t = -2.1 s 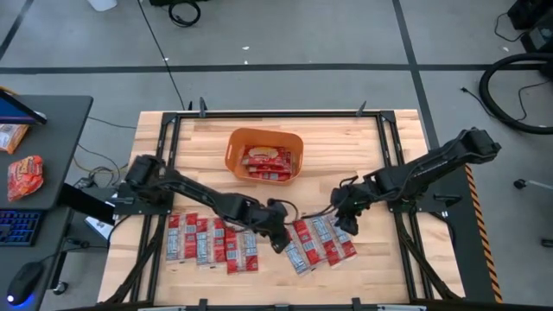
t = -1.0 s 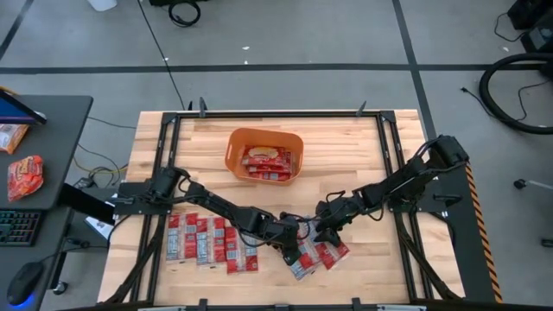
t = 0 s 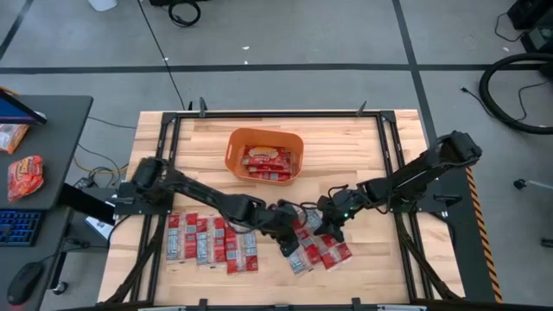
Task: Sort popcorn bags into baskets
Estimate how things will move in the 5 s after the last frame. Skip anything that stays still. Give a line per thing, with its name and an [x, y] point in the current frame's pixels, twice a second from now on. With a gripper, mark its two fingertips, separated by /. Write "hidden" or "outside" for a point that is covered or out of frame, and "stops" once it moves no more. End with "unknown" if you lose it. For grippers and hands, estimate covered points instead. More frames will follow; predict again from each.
red popcorn bag: [307, 230] [298, 203] [290, 182] [287, 171] [286, 163] [282, 157] [273, 157] [264, 157] stops
robot's left gripper: [294, 231]/[299, 239] [271, 210]/[275, 217] [262, 190]/[267, 198] [281, 174]/[288, 184] [288, 168]/[290, 170] [273, 150]/[274, 152] [260, 144]/[261, 146] [257, 148]/[258, 156] [262, 188]/[264, 197] [241, 226]/[244, 236] [221, 226]/[223, 236]
robot's right gripper: [314, 235]/[314, 234] [309, 208]/[309, 207] [300, 193]/[300, 191] [291, 177]/[291, 175] [291, 170]/[291, 167] [310, 145]/[313, 136] [319, 140]/[323, 132] [319, 147]/[324, 140] [325, 182]/[326, 174] [326, 208]/[327, 201] [318, 209]/[320, 202]

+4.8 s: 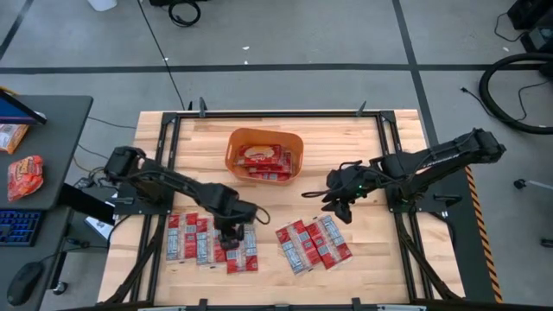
red popcorn bag: [328, 242] [328, 242] [328, 242] [327, 244] [325, 249] [323, 253] [320, 255] [316, 254] [310, 248] [307, 234] [304, 218]
red popcorn bag: [299, 247] [299, 247] [299, 247] [299, 251] [300, 258] [300, 264] [301, 267] [298, 268] [294, 266] stops
robot's left gripper: [227, 232]/[229, 241] [225, 223]/[226, 233] [250, 233]/[251, 244] [276, 243]/[277, 253] [287, 248]/[289, 258] [288, 249]/[290, 258] [288, 244]/[290, 253] [290, 248]/[295, 255] [290, 247]/[295, 252] [295, 241]/[295, 242] [297, 224]/[297, 224]
robot's right gripper: [322, 210]/[323, 203] [307, 216]/[309, 209] [328, 232]/[333, 226] [343, 241]/[350, 234] [327, 248]/[333, 240] [320, 245]/[325, 240] [325, 256]/[326, 245] [323, 255]/[325, 245] [311, 242]/[314, 233] [314, 241]/[316, 233] [336, 204]/[338, 196]

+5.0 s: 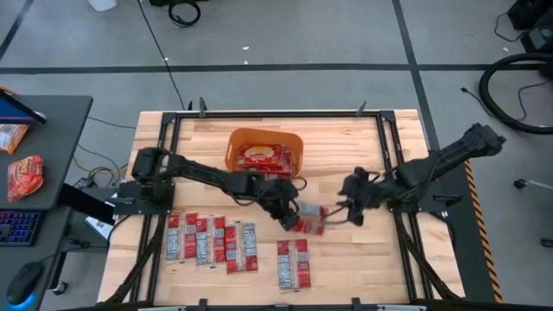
red popcorn bag: [304, 218] [300, 176] [287, 163] [272, 158] [267, 157] stops
red popcorn bag: [294, 264] [294, 264] [294, 264] [294, 264] [294, 264] [294, 264] [294, 264] [295, 259] [297, 243] [296, 227] [296, 228]
robot's left gripper: [297, 224]/[297, 224] [301, 184]/[301, 184] [258, 159]/[258, 159] [247, 153]/[250, 155] [243, 162]/[250, 169] [248, 206]/[253, 215] [236, 239]/[239, 249] [232, 248]/[235, 258] [240, 251]/[243, 260] [261, 239]/[267, 246] [274, 235]/[281, 240]
robot's right gripper: [336, 204]/[338, 196] [342, 182]/[343, 173] [343, 184]/[344, 176] [341, 183]/[342, 174] [336, 193]/[336, 184] [321, 215]/[320, 207] [311, 251]/[309, 241] [298, 274]/[296, 264] [304, 236]/[304, 227] [309, 230]/[311, 221] [308, 228]/[315, 220]

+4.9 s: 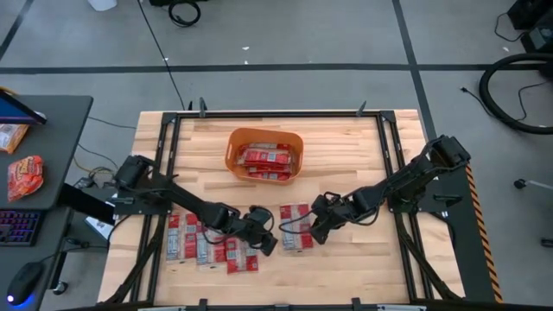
red popcorn bag: [296, 227] [294, 229] [291, 231] [290, 236] [289, 236] [289, 236] [292, 229] [303, 210] [296, 190] [289, 170] [281, 153]
robot's left gripper: [272, 236]/[278, 241] [278, 236]/[285, 241] [279, 235]/[285, 240] [278, 235]/[285, 239] [279, 234]/[285, 239] [278, 240]/[283, 245] [274, 242]/[278, 247] [288, 226]/[292, 230] [296, 202]/[299, 204] [298, 192]/[298, 192] [279, 156]/[280, 157]
robot's right gripper: [310, 229]/[316, 221] [303, 227]/[312, 219] [292, 231]/[298, 224] [291, 238]/[294, 234] [291, 236]/[294, 232] [293, 233]/[294, 231] [296, 224]/[297, 224] [311, 205]/[311, 205] [310, 196]/[310, 196] [311, 190]/[311, 187] [329, 181]/[331, 176]

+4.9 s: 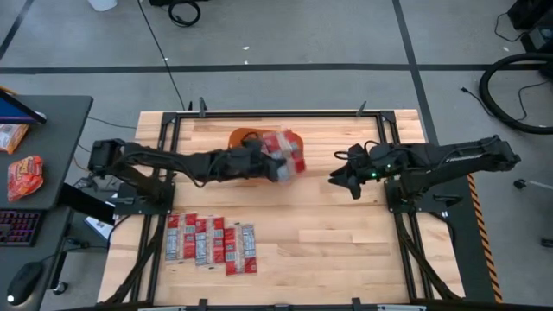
red popcorn bag: [283, 155] [269, 148] [265, 149] [266, 153] stops
red popcorn bag: [240, 250] [240, 250] [240, 250] [240, 250] [243, 250] [250, 251] [257, 252] [280, 220] [290, 206] stops
robot's left gripper: [286, 161]/[287, 161] [265, 149]/[266, 151] [255, 149]/[255, 151] [266, 150]/[268, 159] [270, 205]/[272, 212] [247, 241]/[253, 250] [257, 248]/[261, 256] [288, 218]/[293, 225] [286, 210]/[286, 220] [289, 211]/[286, 220] [286, 215]/[286, 215]
robot's right gripper: [328, 181]/[330, 176] [328, 175]/[330, 169] [324, 161]/[327, 157] [319, 165]/[323, 162] [318, 175]/[320, 170] [316, 203]/[316, 197] [320, 219]/[319, 212] [329, 214]/[329, 207] [325, 210]/[326, 203] stops

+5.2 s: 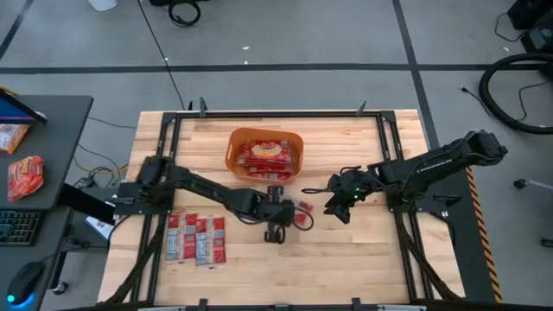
red popcorn bag: [289, 208] [281, 190] [272, 171] [264, 153] stops
red popcorn bag: [210, 241] [210, 241] [210, 241] [210, 241] [210, 241] [210, 241] [219, 242] [227, 243] [252, 241] [282, 238] [282, 238]
red popcorn bag: [181, 237] [181, 237] [181, 237] [181, 237] [181, 237] [181, 237] [190, 239] [199, 241] [225, 227] [257, 204] [257, 204]
robot's left gripper: [286, 214]/[286, 215] [271, 164]/[271, 164] [264, 136]/[264, 136] [265, 140]/[266, 141] [266, 141]/[270, 150] [248, 218]/[251, 226] [203, 247]/[207, 252] [177, 235]/[183, 239] [236, 214]/[242, 216] [254, 216]/[259, 221] [257, 220]/[259, 233]
robot's right gripper: [324, 213]/[325, 207] [321, 212]/[322, 206] [318, 211]/[320, 206] [318, 214]/[320, 209] [317, 213]/[318, 208] stops

